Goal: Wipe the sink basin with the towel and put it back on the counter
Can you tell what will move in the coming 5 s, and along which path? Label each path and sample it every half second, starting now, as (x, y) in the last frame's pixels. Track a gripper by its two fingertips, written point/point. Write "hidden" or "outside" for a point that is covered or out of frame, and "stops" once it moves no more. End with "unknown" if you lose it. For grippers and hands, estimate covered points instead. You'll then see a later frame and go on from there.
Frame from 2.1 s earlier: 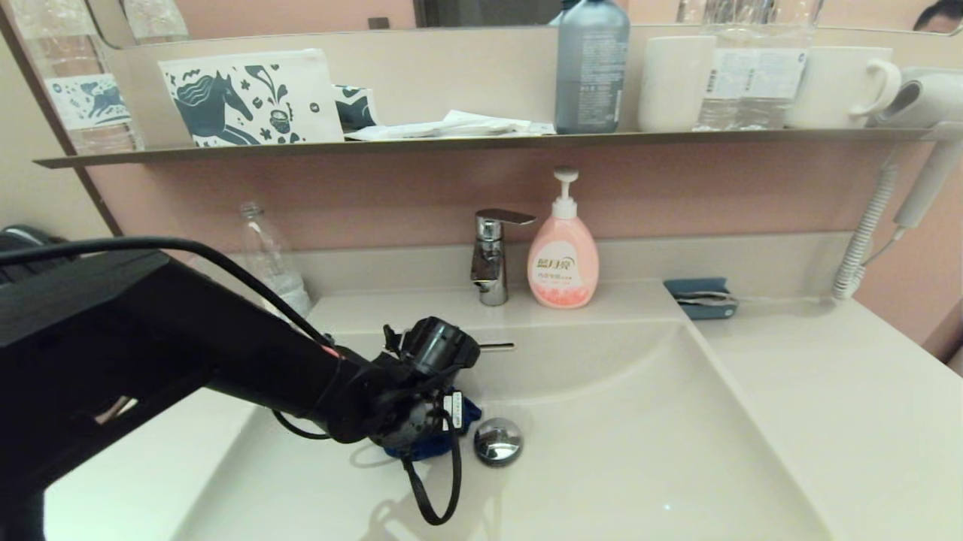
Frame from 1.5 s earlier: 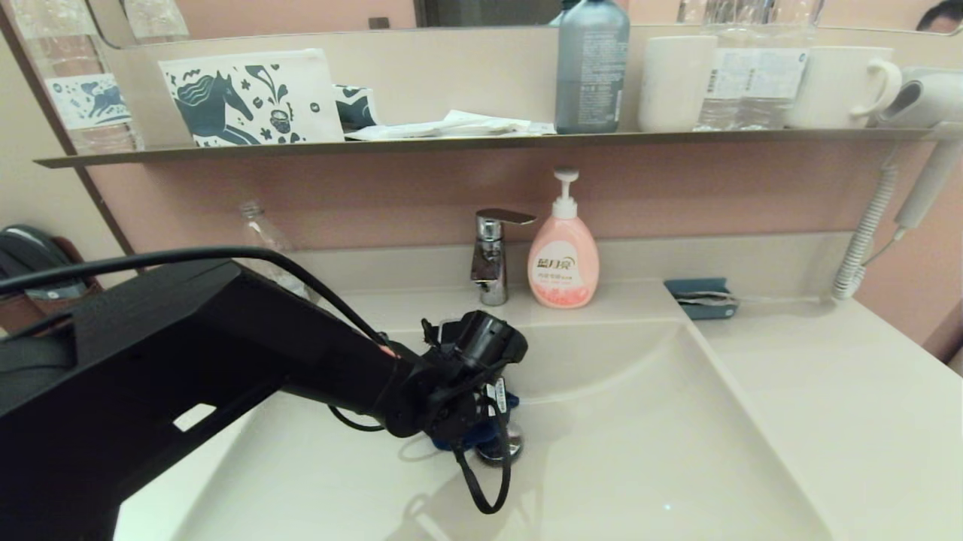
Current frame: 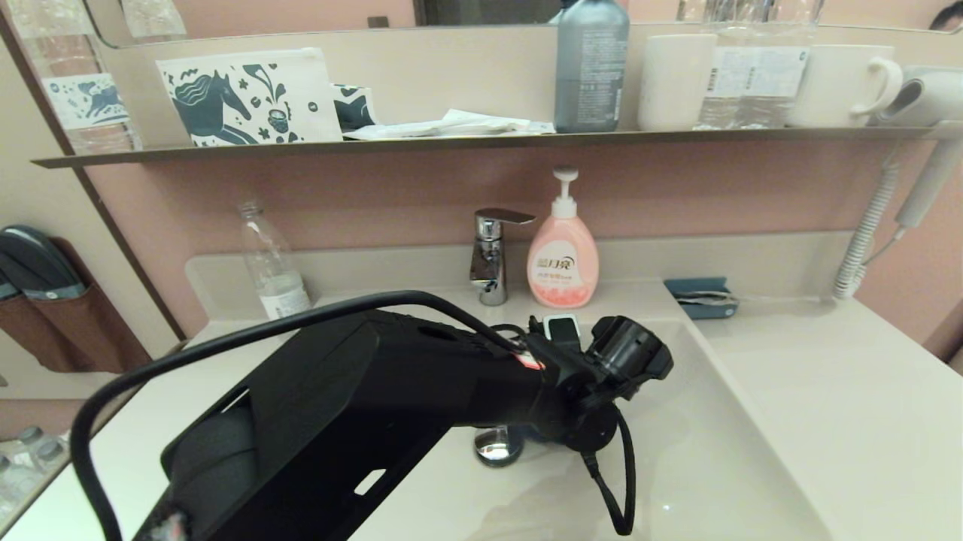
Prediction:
blue towel: (551, 406) (581, 414) (602, 424) (578, 448) (555, 473) (530, 496) (483, 504) (409, 498) (338, 492) (341, 434) (372, 358)
robot's left gripper: (557, 392)/(562, 392) (583, 398)/(587, 398) (606, 398)/(612, 398) (622, 443)/(628, 443) (576, 482)/(582, 483) (517, 484)/(523, 485) (455, 493)/(461, 493) (373, 480)/(379, 481) (319, 461)/(326, 463) (296, 429)/(303, 431) (338, 325)/(345, 326)

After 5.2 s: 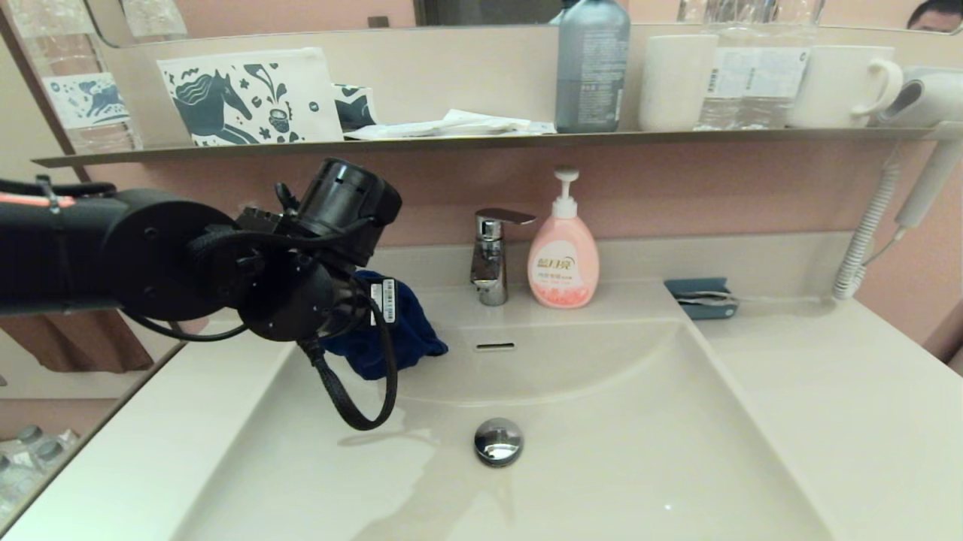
blue towel: (384, 328) (391, 300) (402, 289) (399, 300) (405, 302) (413, 305) (446, 308) (463, 308) (459, 307) (412, 303) (378, 301)
robot's left gripper: (347, 307)/(353, 307) (364, 283)/(369, 283) (376, 264)/(381, 265) (368, 275)/(373, 276) (377, 290)/(381, 290) (400, 298)/(404, 298) (430, 303)/(435, 303) (455, 298)/(460, 299) (440, 300)/(444, 300) (376, 293)/(380, 294) (333, 298)/(338, 298)

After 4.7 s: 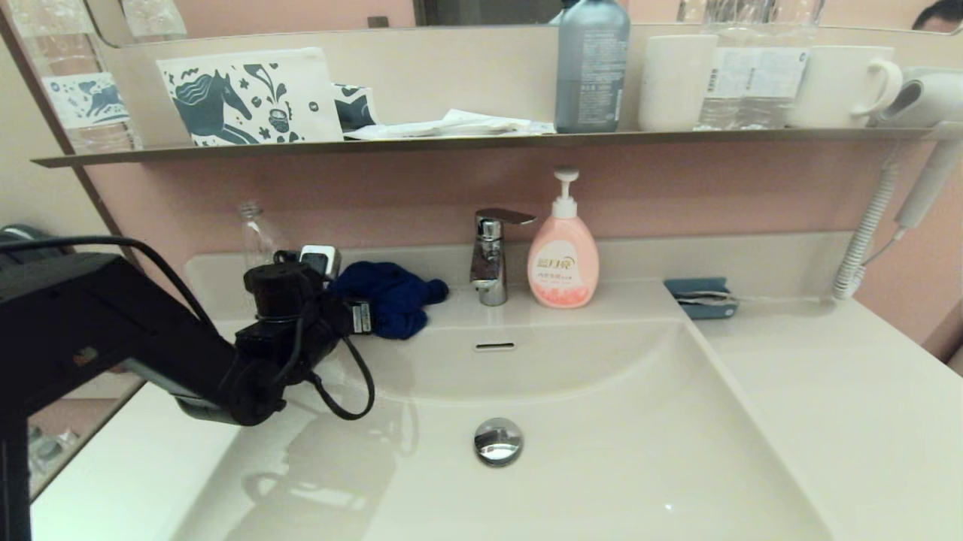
blue towel: (384, 301) (376, 301) (418, 301) (455, 305) (449, 305) (398, 304) (352, 304) (347, 305) (321, 320) (294, 336) (261, 352)
robot's left gripper: (348, 296)/(352, 296) (344, 297)/(349, 298) (406, 290)/(410, 290) (456, 302)/(460, 303) (446, 305)/(450, 305) (362, 304)/(366, 304) (314, 296)/(318, 296) (322, 302)/(327, 302) (349, 314)/(354, 314) (311, 336)/(316, 336) (220, 328)/(227, 328)

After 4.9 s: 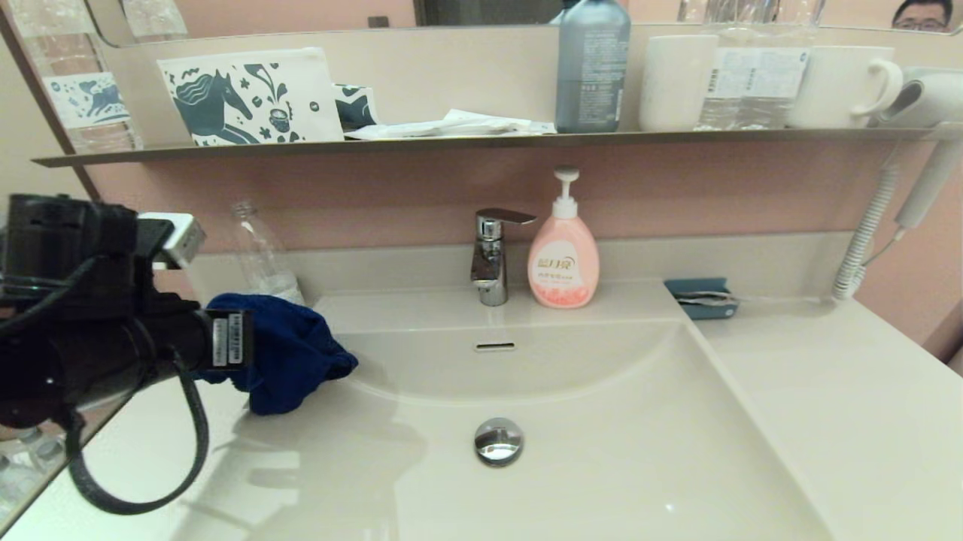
blue towel: (271, 350) (202, 358) (158, 360) (148, 381) (160, 407) (175, 424) stops
robot's left gripper: (235, 327)/(241, 327) (146, 334)/(155, 334) (77, 328)/(87, 328) (76, 349)/(85, 350) (108, 379)/(123, 379) (97, 376)/(169, 377) (98, 369)/(155, 370) (209, 337)/(211, 336) (113, 309)/(115, 308) outside outside

